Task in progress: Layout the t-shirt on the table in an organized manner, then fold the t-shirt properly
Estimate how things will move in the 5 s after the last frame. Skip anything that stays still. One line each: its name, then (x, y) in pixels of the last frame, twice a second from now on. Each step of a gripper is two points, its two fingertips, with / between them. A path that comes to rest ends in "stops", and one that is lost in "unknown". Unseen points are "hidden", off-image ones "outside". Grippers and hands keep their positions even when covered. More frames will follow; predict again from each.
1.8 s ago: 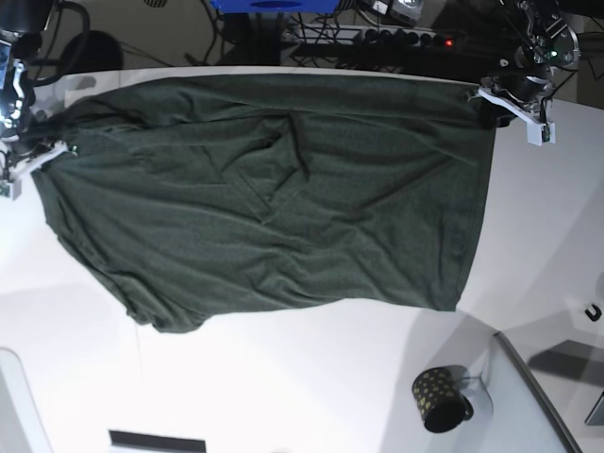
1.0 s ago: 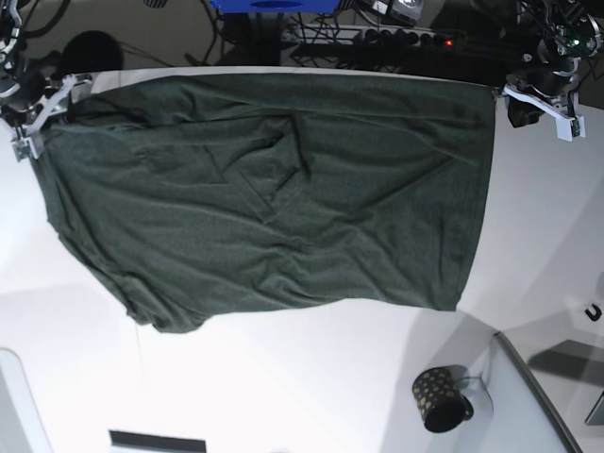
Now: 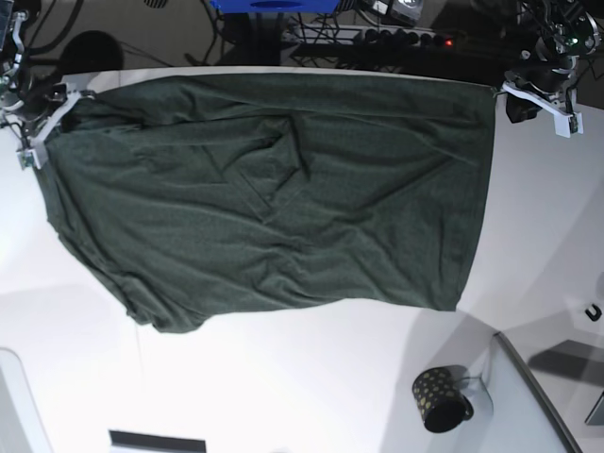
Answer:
robot's left gripper: (520, 116)/(512, 118) (521, 117)/(512, 119) (517, 111)/(509, 114) (494, 118)/(484, 118) (463, 117)/(453, 117) (485, 112)/(477, 113) (499, 111)/(491, 113) (501, 117)/(493, 119) (541, 124)/(533, 127) (553, 119)/(545, 121) (552, 119)/(544, 121)
robot's right gripper: (75, 134)/(74, 134) (54, 142)/(53, 142) (44, 147)/(42, 147) (20, 149)/(10, 146) (23, 150)/(12, 148) (74, 158)/(64, 156) (59, 150)/(49, 146) (50, 158)/(39, 154) (62, 285)/(38, 277) (80, 263)/(56, 258) (70, 254)/(69, 253)

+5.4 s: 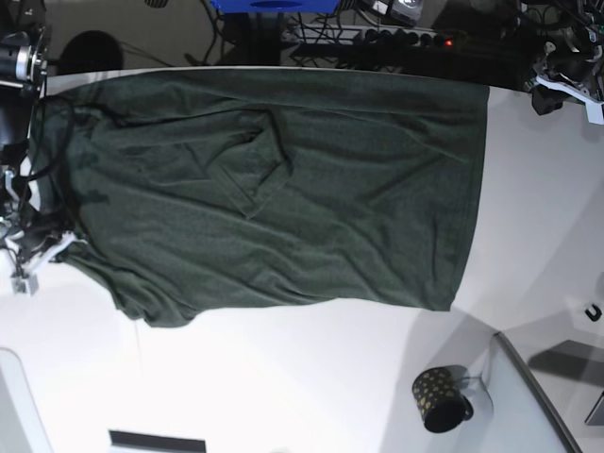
robot's left gripper: (545, 109)/(538, 112) (546, 109)/(538, 112) (546, 110)/(538, 113) (546, 110)/(539, 113) (546, 109)/(539, 112) (546, 109)/(539, 112) (546, 110)/(539, 113) (547, 110)/(539, 113) (549, 108)/(541, 111) (548, 103)/(541, 106) (549, 172)/(534, 173)
robot's right gripper: (66, 263)/(65, 263) (72, 268)/(59, 267) (70, 265)/(63, 264) (68, 258)/(67, 258) (56, 263)/(55, 263) (68, 243)/(67, 243) (95, 220)/(77, 221) (109, 268)/(87, 265) (112, 262)/(91, 257) (102, 259)/(102, 259) (88, 275)/(88, 275)

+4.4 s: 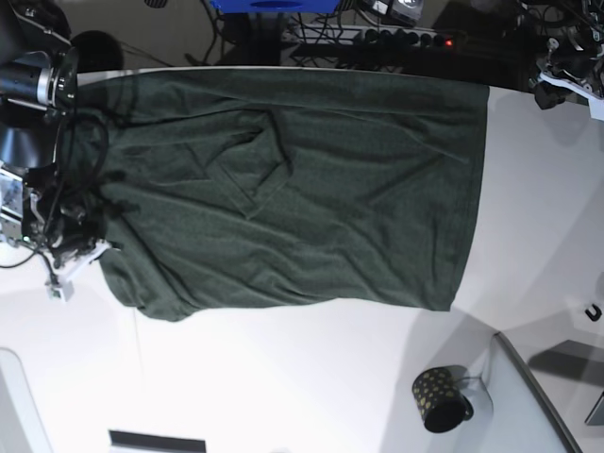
dark green t-shirt: (265, 186) (263, 186) (262, 187) (261, 187) (260, 185) (259, 180) (257, 174) stops
robot's left gripper: (548, 102)/(541, 105) (561, 150)/(552, 151) (511, 209)/(479, 212) (476, 228)/(443, 230) (456, 223)/(455, 223) (470, 204)/(468, 204) (479, 180)/(478, 180) (524, 184)/(483, 179) (514, 237)/(477, 241) (485, 240)/(450, 246) (452, 245)/(451, 245)
robot's right gripper: (103, 258)/(102, 257) (87, 276)/(87, 276) (87, 271)/(86, 271) stops

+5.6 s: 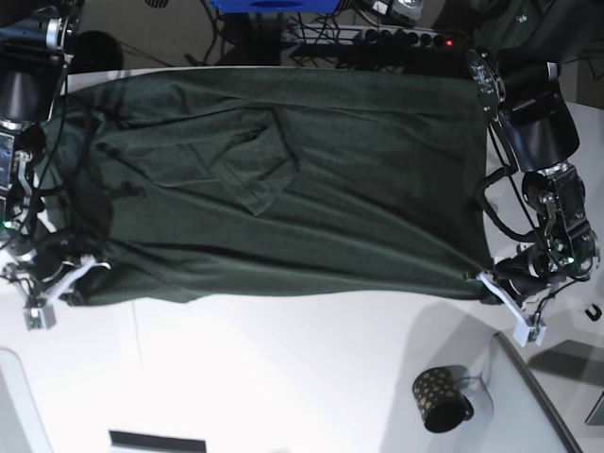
dark green t-shirt: (261, 186) (259, 180) (257, 171) (252, 163) stops
robot's left gripper: (487, 296)/(486, 296) (494, 273)/(493, 273) (484, 228)/(483, 228) (480, 188)/(479, 188) (477, 170)/(476, 170) (461, 159)/(460, 159) (462, 154)/(461, 154) stops
robot's right gripper: (88, 308)/(88, 308) (96, 310)/(95, 310) (88, 273)/(88, 273) (70, 227)/(70, 227) (74, 208)/(74, 208) (77, 196)/(76, 196) (70, 248)/(42, 250) (224, 257)/(201, 278) (261, 253)/(237, 269) (261, 251)/(239, 265) (255, 271)/(254, 272)

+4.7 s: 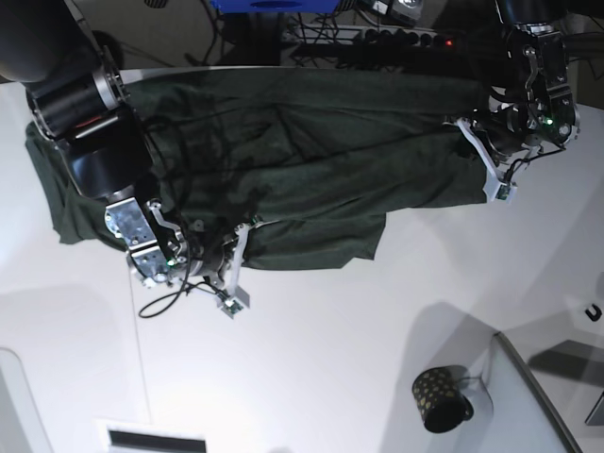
robot's left gripper: (462, 151)/(460, 151) (463, 151)/(462, 151) (464, 152)/(462, 151) (463, 152)/(462, 151) (477, 156)/(450, 149) (487, 173)/(459, 164) (528, 156)/(501, 152) (540, 144)/(513, 142) stops
robot's right gripper: (250, 258)/(249, 258) (255, 288)/(254, 288) (198, 328)/(197, 329) (149, 309)/(147, 310) (172, 212)/(170, 213) (200, 151)/(195, 154) (203, 263)/(178, 275) (200, 263)/(178, 270) (194, 260)/(172, 266) (188, 272)/(188, 272) (203, 271)/(177, 280)

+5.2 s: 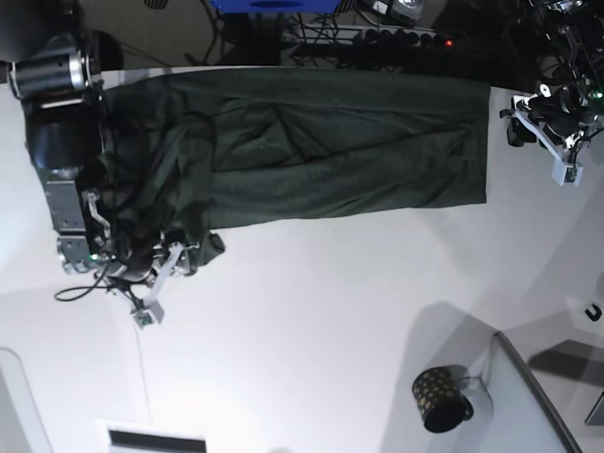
robot's left gripper: (539, 143)/(512, 140) (540, 142)/(513, 140) (586, 137)/(559, 138) (589, 130)/(562, 129) (589, 131)/(563, 131) (589, 133)/(562, 132) (589, 133)/(562, 133) (589, 132)/(562, 132) (589, 133)/(562, 132) (585, 127)/(559, 127) (586, 128)/(560, 128)
robot's right gripper: (198, 272)/(166, 281) (182, 266)/(181, 267) (255, 234)/(254, 236) (343, 209)/(342, 210) (400, 169)/(399, 171) (215, 255)/(184, 264) (165, 253)/(138, 251) (147, 254)/(121, 247) (149, 241)/(124, 233) (136, 239)/(136, 239) (103, 230)/(103, 230)

